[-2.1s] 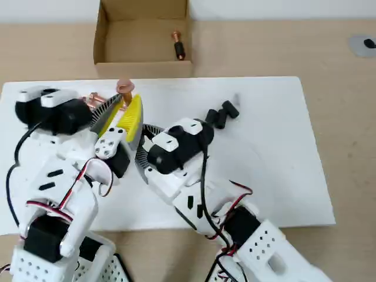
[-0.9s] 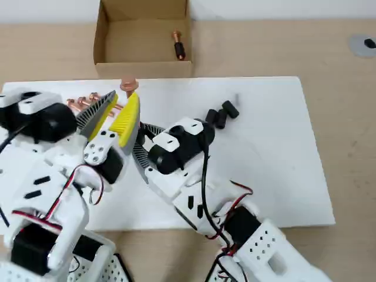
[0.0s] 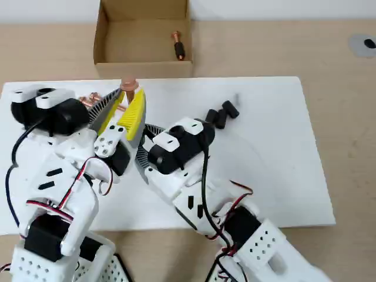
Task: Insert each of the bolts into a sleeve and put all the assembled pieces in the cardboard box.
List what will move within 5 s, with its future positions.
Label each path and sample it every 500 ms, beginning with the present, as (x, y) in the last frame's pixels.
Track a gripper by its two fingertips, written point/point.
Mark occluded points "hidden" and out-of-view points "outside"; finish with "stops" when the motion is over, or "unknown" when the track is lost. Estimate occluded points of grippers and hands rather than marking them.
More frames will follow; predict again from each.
copper bolt: (133, 103) (129, 105) (125, 112) (130, 121) (137, 129) (148, 121) (160, 106) hidden hidden hidden hidden
black sleeve: (142, 135) (142, 135) (139, 136) (139, 136) (140, 135) (148, 124) (160, 108) hidden hidden hidden hidden
left gripper: (123, 89)/(142, 89) (119, 87)/(138, 83) (125, 90)/(133, 89) (121, 90)/(132, 90) (113, 90)/(133, 89) (93, 96)/(116, 90) (65, 109)/(88, 100) (40, 140)/(66, 137) (45, 157)/(70, 156) (53, 163)/(75, 161) (55, 169)/(78, 168)
right gripper: (134, 132)/(145, 125) (134, 132)/(145, 124) (133, 134)/(143, 125) (132, 135)/(143, 125) (131, 135)/(144, 124) (139, 124)/(153, 115) (149, 95)/(163, 89) (141, 28)/(154, 22) (160, 21)/(173, 18) (159, 39)/(172, 34) (157, 41)/(173, 31)

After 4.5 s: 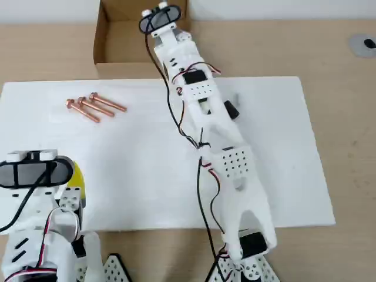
left gripper: (53, 163)/(75, 161) (55, 169)/(78, 168) (58, 175)/(80, 174) (59, 175)/(81, 175) (59, 175)/(82, 175) (52, 170)/(76, 167) (41, 148)/(64, 141) (38, 92)/(53, 83) (55, 106)/(67, 99) (62, 110)/(73, 103) (64, 110)/(76, 103)
right gripper: (159, 39)/(172, 34) (157, 41)/(173, 31) (155, 43)/(175, 31) (156, 38)/(178, 26) (173, 73)/(196, 61) (197, 109)/(218, 98) (216, 121)/(233, 112) (213, 122)/(230, 113) stops

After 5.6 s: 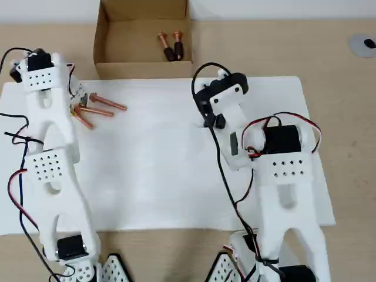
copper bolt: (81, 118) (81, 119) (70, 143) (74, 172) (93, 195) (105, 196) (117, 196) stops
copper bolt: (94, 110) (93, 112) (90, 118) (88, 122) (87, 121) (85, 121) (83, 120) (67, 113) (70, 123) (78, 139) (78, 143)
left gripper: (65, 115)/(74, 108) (66, 116)/(75, 109) (60, 118)/(70, 111) (61, 121)/(73, 115) (66, 123)/(80, 117) (67, 120)/(78, 114) (69, 116)/(76, 111) (55, 103)/(64, 99) (63, 108)/(73, 105) (72, 121)/(83, 120) (72, 125)/(83, 124)
right gripper: (212, 123)/(229, 115) (212, 123)/(229, 115) (212, 124)/(229, 116) (211, 125)/(229, 117) (211, 125)/(229, 117) (211, 125)/(229, 117) (211, 125)/(229, 116) (217, 122)/(234, 116) (214, 116)/(230, 111) (208, 116)/(225, 112) (208, 118)/(225, 114)

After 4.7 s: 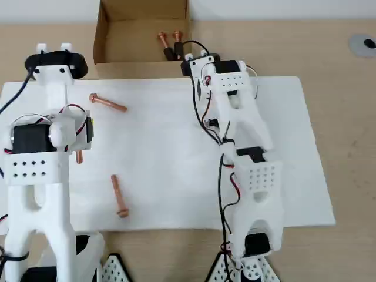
copper bolt: (78, 143) (78, 143) (78, 143) (78, 145) (78, 146) (78, 146) (78, 146) (78, 146) (80, 135) (86, 127) (77, 122)
black sleeve: (210, 118) (210, 118) (197, 117) (200, 117) (201, 117) (200, 117) (196, 117) (199, 116) stops
black sleeve: (217, 120) (217, 119) (211, 118) (210, 118) (210, 118) (212, 119) (215, 119) (219, 119) hidden (213, 59) (215, 83)
left gripper: (72, 125)/(83, 124) (72, 125)/(83, 124) (72, 125)/(83, 124) (72, 127)/(83, 126) (72, 128)/(83, 127) (72, 128)/(83, 127) (72, 128)/(83, 127) (72, 128)/(83, 127) (75, 118)/(87, 117) (80, 115)/(94, 114) (68, 111)/(83, 109)
right gripper: (207, 119)/(225, 115) (209, 118)/(225, 113) (206, 107)/(223, 102) (203, 113)/(220, 108) (203, 115)/(220, 110) (206, 115)/(222, 110) (207, 120)/(222, 116) (211, 120)/(225, 116) (211, 102)/(225, 98) (204, 73)/(221, 66) (205, 86)/(223, 77)

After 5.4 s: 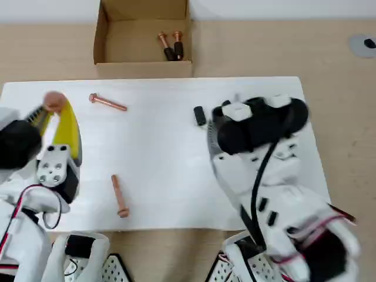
copper bolt: (62, 116) (41, 98) (70, 50) (137, 70) (173, 89) (178, 101) (177, 104) (178, 104) (181, 102) (182, 104) (173, 119)
black sleeve: (219, 115) (179, 119) (180, 126) (182, 126) (183, 125) (183, 125) (183, 125) (183, 125) hidden hidden hidden
left gripper: (48, 104)/(65, 100) (19, 94)/(43, 86) (49, 43)/(73, 36) (119, 59)/(142, 57) (163, 76)/(183, 79) (171, 87)/(190, 93) (171, 90)/(189, 96) (172, 90)/(190, 96) (176, 88)/(193, 94) (177, 90)/(194, 97) (167, 108)/(184, 115)
right gripper: (210, 119)/(226, 110) (169, 120)/(186, 109) (171, 129)/(188, 118) (172, 128)/(189, 118) (173, 128)/(190, 118) (173, 127)/(190, 119) (173, 127)/(190, 119) (173, 128)/(190, 119) (173, 128)/(190, 118) (172, 129)/(188, 119) (169, 130)/(185, 120)

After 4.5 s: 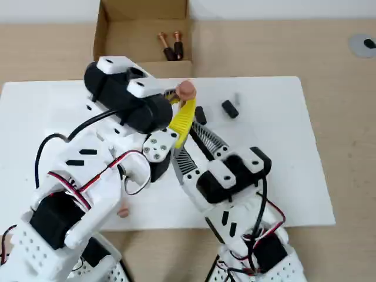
copper bolt: (167, 47) (167, 47) (167, 47) (167, 47) (167, 47) (167, 47) (164, 47) (160, 48) (157, 48) stops
black sleeve: (170, 54) (170, 54) (170, 54) (170, 54) (170, 54) (170, 54) (167, 54) (162, 55) (159, 55) stops
copper bolt: (182, 104) (173, 119) (183, 124) (184, 113) (192, 90) hidden hidden hidden (166, 45) stops
black sleeve: hidden hidden (182, 127) (184, 116) (192, 93) hidden hidden hidden (166, 48) stops
left gripper: (177, 90)/(194, 97) (167, 108)/(184, 115) (153, 128)/(170, 139) (100, 123)/(117, 129) (61, 122)/(79, 122) (69, 140)/(88, 140) (72, 149)/(91, 149) (72, 152)/(91, 152) (78, 138)/(93, 133) (77, 110)/(92, 103) (84, 108)/(95, 100)
right gripper: (172, 129)/(188, 119) (169, 130)/(185, 120) (172, 128)/(191, 120) (174, 113)/(193, 105) (179, 74)/(196, 68) (173, 38)/(188, 33) (167, 31)/(182, 27) (161, 44)/(177, 39) (168, 29)/(186, 23) (213, 36)/(233, 32) (244, 52)/(266, 53)

